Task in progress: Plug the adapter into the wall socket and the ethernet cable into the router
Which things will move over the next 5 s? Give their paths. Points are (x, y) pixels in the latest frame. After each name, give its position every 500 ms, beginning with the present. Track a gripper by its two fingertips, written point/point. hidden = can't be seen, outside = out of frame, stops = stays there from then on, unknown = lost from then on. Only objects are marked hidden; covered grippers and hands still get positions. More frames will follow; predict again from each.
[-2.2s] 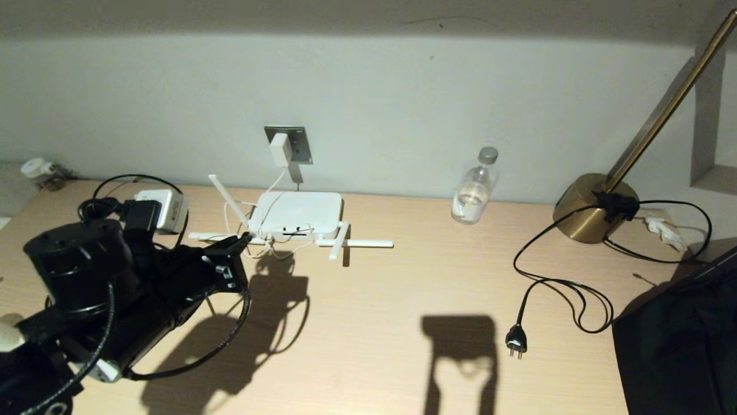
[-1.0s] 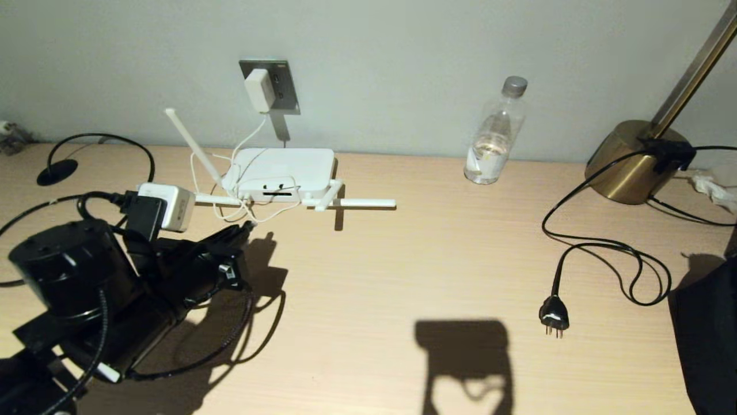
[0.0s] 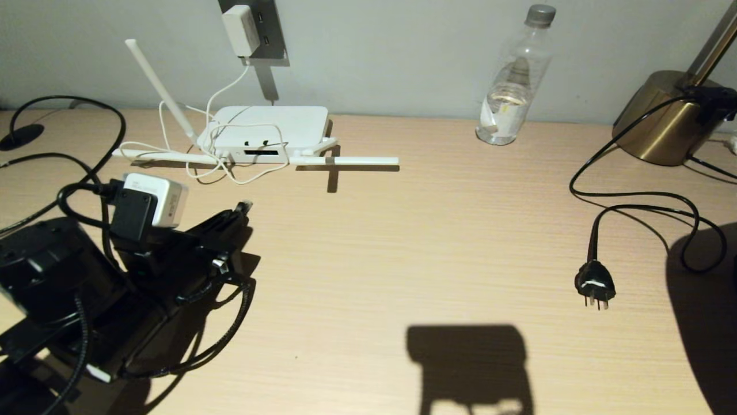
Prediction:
black ethernet cable: (92, 173) (105, 187) (109, 191) (109, 191) (111, 193) (114, 194) (122, 201) (139, 216) (155, 231) (172, 239) (179, 246)
white router with antennas: (265, 134) (275, 165) (278, 173) (278, 173) (279, 174) (280, 176) (285, 185) (294, 202) (303, 220) (308, 236) (311, 244)
robot's left gripper: (230, 212)/(234, 213) (233, 212)/(238, 214) (235, 215)/(239, 216) (235, 213)/(239, 215) (234, 210)/(238, 212) (233, 211)/(238, 212) (234, 209)/(239, 211) (235, 211)/(240, 213) (236, 213)/(240, 214) (236, 213)/(240, 215) (243, 223)/(247, 224)

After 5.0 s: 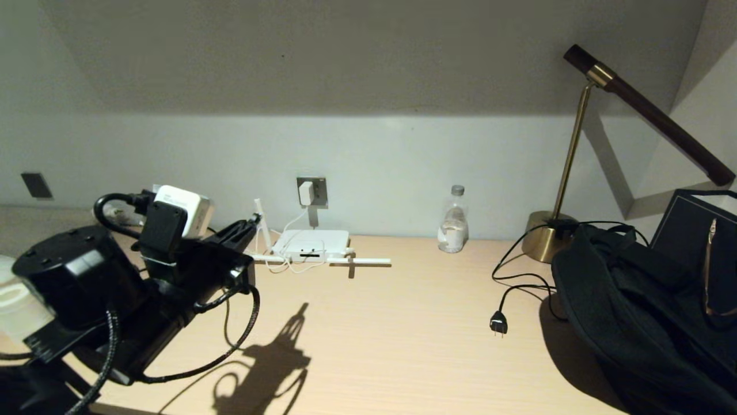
black ethernet cable: (179, 246) (184, 246) (186, 244) (190, 231) (188, 218) stops
white router with antennas: (311, 244) (311, 244) (311, 241) (309, 228) (306, 212) stops
robot's left gripper: (243, 223)/(247, 224) (257, 198)/(261, 199) (274, 215)/(278, 216) (286, 232)/(289, 233) (279, 213)/(282, 214) (289, 206)/(292, 207) (292, 214)/(295, 215) (296, 222)/(299, 222) stops

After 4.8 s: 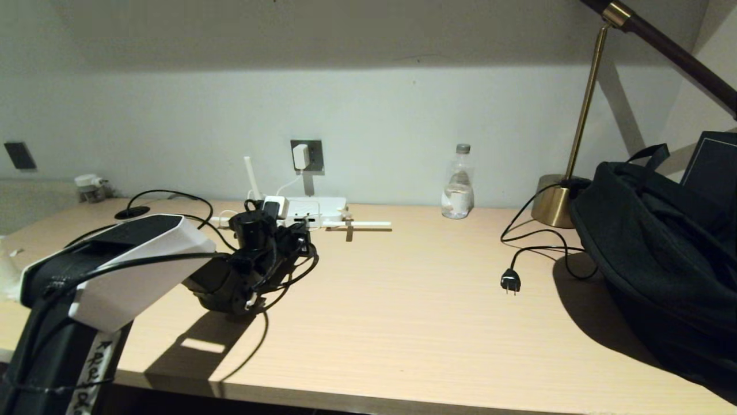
robot's left gripper: (300, 223)/(302, 224) (301, 222)/(304, 223) (303, 223)/(306, 223) (303, 218)/(306, 219) (307, 219)/(309, 219) (310, 216)/(312, 216) (307, 217)/(309, 217) (311, 217)/(313, 217) (312, 219)/(315, 219) (285, 222)/(287, 222) (278, 224)/(281, 224)

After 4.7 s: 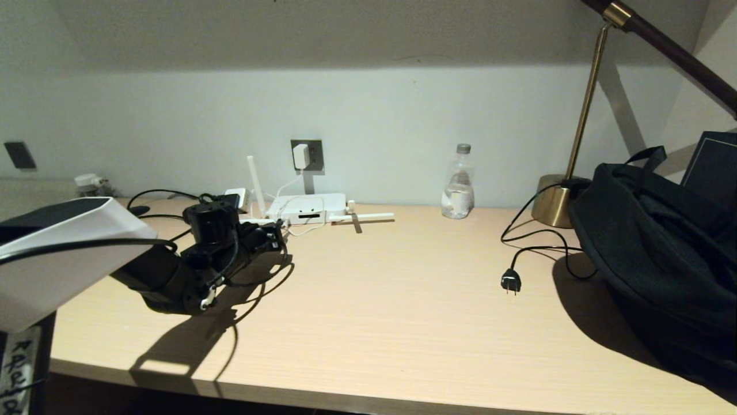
robot's left gripper: (275, 223)/(278, 223) (282, 216)/(284, 217) (286, 219)/(288, 219) (287, 216)/(289, 217) (290, 217)/(292, 217) (291, 220)/(293, 220) (292, 218)/(295, 218) stops

